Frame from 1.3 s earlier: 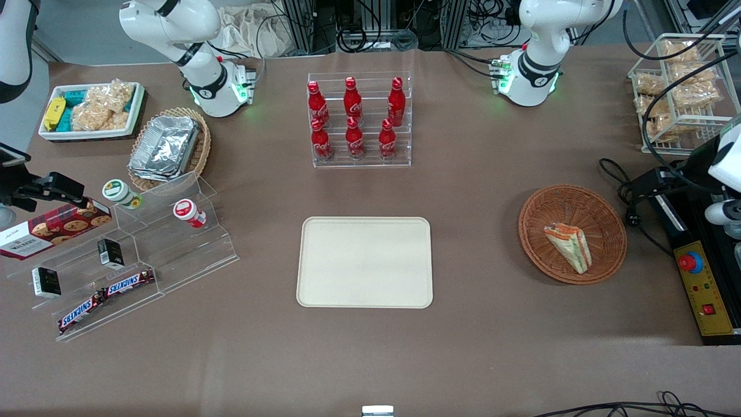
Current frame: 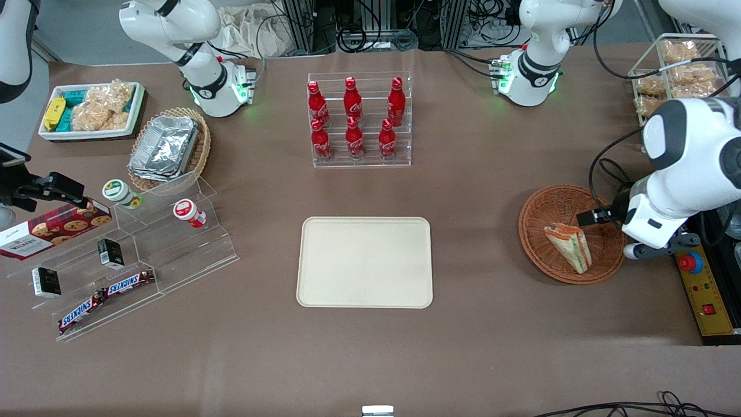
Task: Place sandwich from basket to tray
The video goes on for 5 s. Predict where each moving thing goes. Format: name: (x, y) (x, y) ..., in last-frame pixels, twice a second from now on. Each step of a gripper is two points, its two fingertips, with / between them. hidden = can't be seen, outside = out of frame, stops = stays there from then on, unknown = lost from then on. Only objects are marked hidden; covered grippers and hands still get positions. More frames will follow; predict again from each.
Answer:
wrapped triangular sandwich: (568, 247) (568, 247) (568, 247) (570, 244) (587, 225) (585, 208) (520, 224) (473, 241) (427, 258) (411, 264) (411, 264)
gripper: (582, 227)/(618, 219) (580, 250)/(606, 235) (569, 256)/(591, 239) (568, 253)/(580, 243) (590, 228)/(598, 223) (607, 206)/(613, 203) (484, 222)/(491, 221) (415, 243)/(421, 244) (410, 260)/(415, 260) (402, 259)/(422, 259) (447, 230)/(487, 225)

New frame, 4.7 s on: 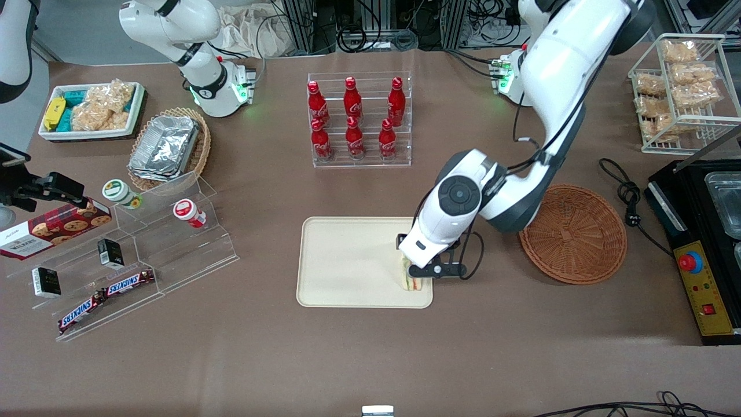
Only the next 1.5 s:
gripper: (405, 254)/(435, 254) (484, 219)/(526, 211) (543, 200)/(589, 190) (588, 186)/(639, 178)

